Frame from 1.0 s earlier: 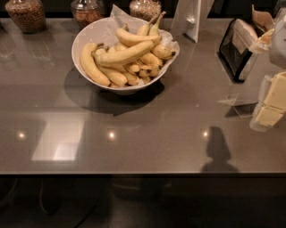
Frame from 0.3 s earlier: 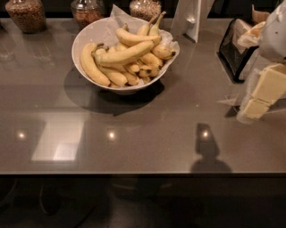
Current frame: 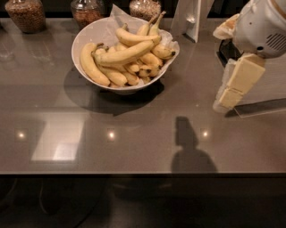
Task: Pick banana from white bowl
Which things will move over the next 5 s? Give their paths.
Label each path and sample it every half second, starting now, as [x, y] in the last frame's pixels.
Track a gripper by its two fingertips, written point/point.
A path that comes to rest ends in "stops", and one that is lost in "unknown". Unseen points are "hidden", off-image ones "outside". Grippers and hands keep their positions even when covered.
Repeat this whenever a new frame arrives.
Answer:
robot gripper with cream fingers: [219, 110]/[215, 34] [187, 94]/[183, 23] [169, 87]/[164, 17] [157, 81]/[151, 13] [143, 74]/[137, 8] [130, 60]/[126, 25] [126, 60]/[122, 31] [125, 62]/[122, 35] [126, 65]/[122, 40] [126, 65]/[123, 43] [127, 65]/[124, 46]

